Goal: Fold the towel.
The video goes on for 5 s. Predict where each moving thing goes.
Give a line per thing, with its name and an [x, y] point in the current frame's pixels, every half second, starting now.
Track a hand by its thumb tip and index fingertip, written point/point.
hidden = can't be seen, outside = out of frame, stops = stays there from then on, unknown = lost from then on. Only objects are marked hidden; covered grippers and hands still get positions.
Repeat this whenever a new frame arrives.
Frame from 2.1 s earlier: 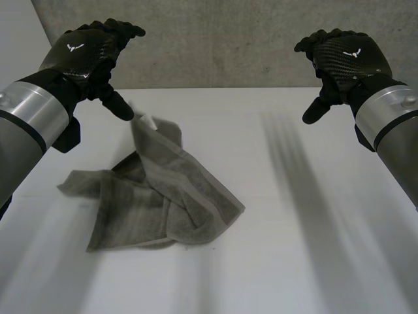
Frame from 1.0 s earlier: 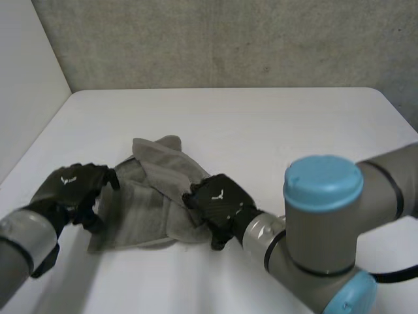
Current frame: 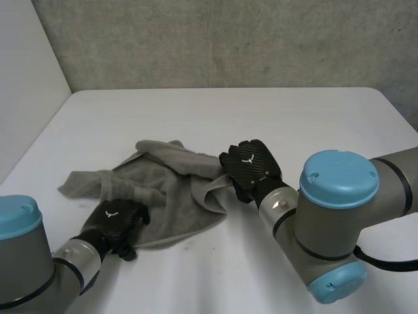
gray towel: [155, 191] [170, 186] [226, 151] [237, 123] [231, 133] [241, 156] [243, 166] [247, 200] [248, 197] stops
left robot hand: [132, 257]/[147, 222] [132, 226]/[140, 217] [109, 135]/[118, 124] [123, 101]/[130, 94] [115, 140]/[121, 131] [107, 177]/[113, 168] [106, 184]/[114, 174] [98, 204]/[111, 192] [138, 167]/[146, 159] [130, 251]/[159, 198] [134, 252]/[153, 218]
right robot hand: [237, 190]/[224, 167] [266, 170]/[259, 150] [344, 133]/[332, 114] [347, 96]/[338, 77] [335, 151]/[325, 133] [345, 206]/[342, 180] [369, 209]/[361, 192] [406, 210]/[391, 196] [371, 181]/[356, 163] [374, 186]/[357, 164] [374, 187]/[357, 166]

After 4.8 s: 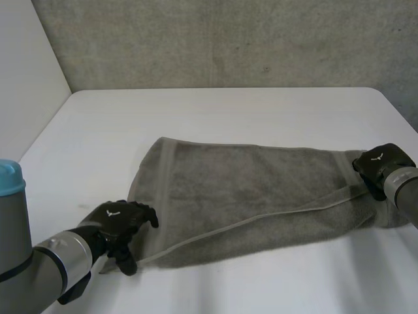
gray towel: [248, 199] [251, 194] [256, 179] [259, 171] [259, 173] [260, 173] [253, 173] [235, 175] [232, 176] [235, 177] [236, 176]
left robot hand: [131, 271]/[156, 226] [137, 231]/[150, 210] [148, 176]/[155, 165] [155, 142]/[168, 112] [145, 167]/[165, 116] [135, 190]/[158, 132] [130, 191]/[151, 133] [123, 187]/[142, 128] [142, 195]/[161, 138] [172, 208]/[191, 154] [165, 211]/[185, 155]
right robot hand: [373, 190]/[356, 169] [375, 185]/[359, 163] [369, 163]/[358, 144] [371, 149]/[361, 116] [386, 181]/[372, 143] [397, 197]/[384, 171] [336, 191]/[325, 175] [212, 190]/[198, 176] [230, 192]/[218, 174] [304, 194]/[295, 170] [310, 194]/[301, 169]

